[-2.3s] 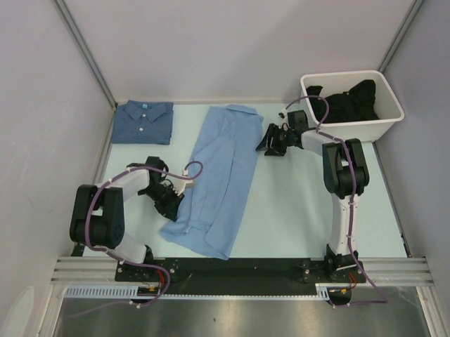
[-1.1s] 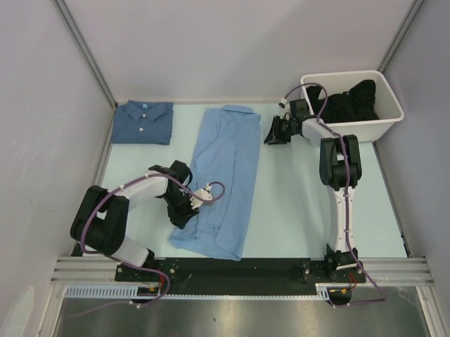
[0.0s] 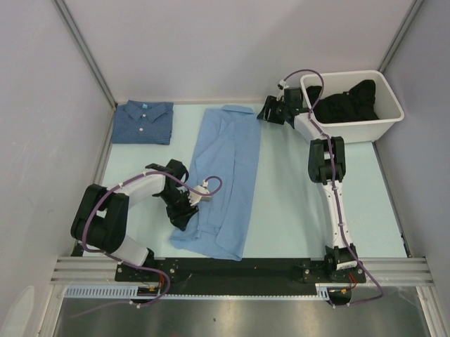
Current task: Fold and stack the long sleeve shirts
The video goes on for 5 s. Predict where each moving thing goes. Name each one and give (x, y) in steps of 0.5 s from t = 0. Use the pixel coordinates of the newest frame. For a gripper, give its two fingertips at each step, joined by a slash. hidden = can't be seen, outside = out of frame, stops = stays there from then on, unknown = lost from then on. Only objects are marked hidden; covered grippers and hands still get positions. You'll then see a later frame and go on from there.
light blue long sleeve shirt: (221, 182) (221, 182) (221, 182) (221, 182) (221, 182) (221, 182) (224, 179) (230, 174) (233, 172) stops
robot's left gripper: (183, 222)/(185, 230) (182, 221)/(185, 229) (183, 200)/(189, 207) (179, 205)/(183, 213) (179, 208)/(182, 216) (179, 206)/(183, 215) (179, 206)/(183, 215) (182, 205)/(186, 213) (192, 187)/(198, 197) (200, 133)/(209, 156) (196, 209)/(192, 230)
robot's right gripper: (258, 118)/(268, 121) (259, 118)/(270, 117) (244, 144)/(251, 141) (244, 161)/(251, 160) (261, 155)/(266, 156) (260, 151)/(260, 151) (260, 148)/(260, 148) (265, 139)/(265, 139) (268, 141)/(276, 141) (263, 140)/(274, 125) (261, 218)/(261, 203)

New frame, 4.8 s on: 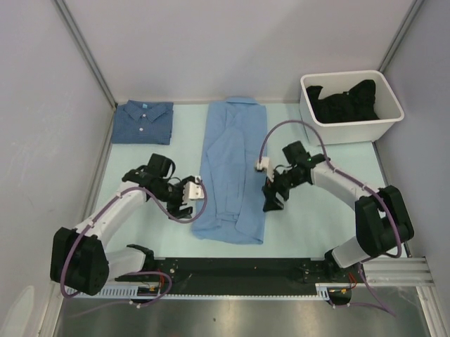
light blue long sleeve shirt: (233, 172) (233, 172) (233, 172) (233, 172) (233, 172) (233, 174) (231, 179) (232, 168) (233, 153) (233, 148) (233, 152)
robot's left gripper: (193, 198)/(192, 217) (202, 218)/(196, 239) (212, 227)/(210, 234) (213, 226)/(209, 244) (198, 226)/(192, 244) (202, 228)/(200, 233) (203, 241)/(203, 241) (206, 216)/(206, 216) (212, 152)/(212, 152) (209, 152)/(209, 152) (181, 145)/(189, 151)
robot's right gripper: (263, 209)/(265, 195) (262, 217)/(262, 202) (263, 217)/(263, 201) (267, 218)/(266, 199) (270, 247)/(262, 228) (258, 234)/(256, 231) (260, 237)/(260, 237) (259, 204)/(259, 204) (256, 146)/(256, 146) (255, 143)/(256, 142) (269, 144)/(274, 135)

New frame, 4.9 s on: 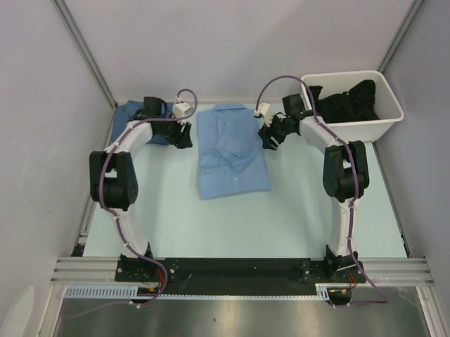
robot's left gripper: (186, 139)/(194, 145) (200, 164)/(208, 169) (197, 166)/(207, 165) (201, 159)/(208, 158) (206, 153)/(206, 153) (205, 152)/(205, 152) (206, 153)/(206, 153) (206, 152)/(206, 152) (202, 148)/(209, 148) (220, 165)/(226, 164) (223, 181)/(229, 179)
robot's right gripper: (264, 147)/(270, 135) (258, 155)/(265, 149) (256, 149)/(265, 146) (254, 151)/(260, 149) (258, 144)/(258, 144) (255, 139)/(262, 138) (245, 144)/(245, 144) (235, 150)/(238, 150) (235, 147)/(237, 147) (238, 148)/(240, 148) (245, 144)/(250, 145)

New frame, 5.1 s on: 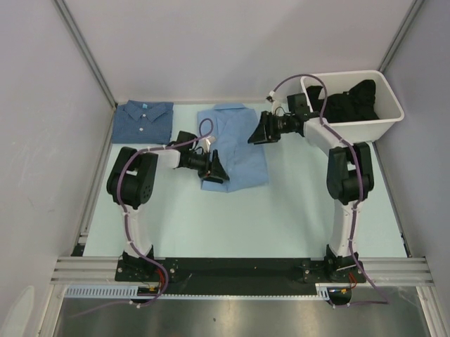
robot's left gripper: (223, 181)/(229, 179) (222, 179)/(228, 176) (215, 191)/(221, 188) (237, 177)/(240, 177) (236, 178)/(241, 175) (224, 183)/(229, 180) (214, 193)/(222, 188) (230, 194)/(237, 191) (206, 199)/(213, 192) (222, 195)/(231, 195) (211, 196)/(219, 192)
robot's right gripper: (248, 143)/(253, 144) (242, 168)/(245, 169) (256, 179)/(259, 181) (241, 168)/(244, 169) (250, 183)/(253, 186) (247, 173)/(250, 175) (256, 173)/(261, 177) (235, 179)/(241, 184) (261, 177)/(267, 186) (236, 189)/(242, 189) (255, 190)/(262, 194)

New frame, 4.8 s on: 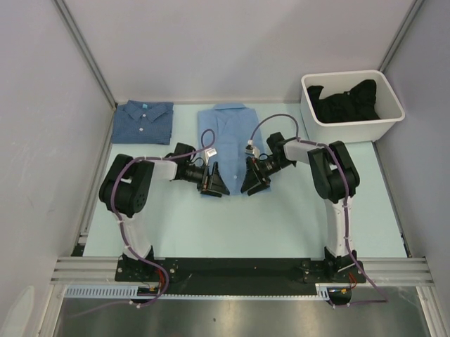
light blue long sleeve shirt: (232, 150) (232, 150) (232, 150) (232, 150) (232, 150) (232, 150) (232, 150) (230, 154) (229, 166) (229, 171) (229, 171)
robot's left gripper: (221, 195)/(229, 193) (204, 187)/(213, 186) (228, 176)/(237, 170) (217, 164)/(227, 161) (211, 152)/(222, 148) (195, 179)/(202, 186) (201, 198)/(203, 204) (203, 197)/(203, 197) (193, 217)/(194, 224) (195, 218)/(196, 226) (198, 218)/(198, 225)
robot's right gripper: (242, 192)/(249, 194) (262, 179)/(270, 182) (239, 163)/(248, 168) (247, 156)/(256, 160) (245, 145)/(253, 149) (264, 171)/(272, 173) (265, 183)/(271, 186) (266, 186)/(266, 186) (270, 202)/(276, 204) (260, 214)/(261, 203) (262, 218)/(262, 209)

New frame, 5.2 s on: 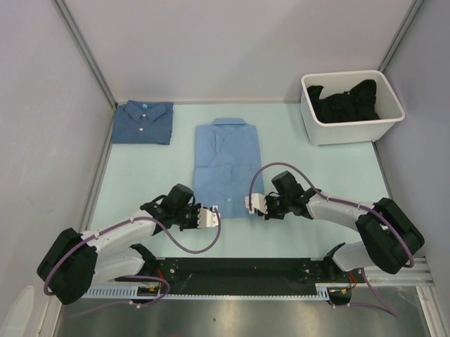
light blue long sleeve shirt: (229, 171) (227, 176) (229, 176) (232, 165) (233, 161) (232, 160) (231, 159) (229, 157) (229, 157) (228, 157) (229, 171)
robot's left gripper: (199, 219)/(199, 222) (198, 223)/(198, 223) (194, 217)/(194, 217) (199, 163)/(199, 163) (205, 152)/(205, 152) (203, 145)/(203, 145) (198, 138)/(198, 138) (191, 139)/(196, 143) (184, 163)/(194, 162) (198, 183)/(206, 181) (201, 194)/(201, 194)
robot's right gripper: (262, 214)/(262, 214) (264, 213)/(264, 213) (263, 206)/(263, 206) (260, 153)/(260, 153) (258, 147)/(258, 147) (257, 139)/(257, 139) (253, 128)/(253, 128) (252, 133)/(264, 129) (261, 154)/(270, 153) (259, 167)/(261, 167) (259, 188)/(259, 188)

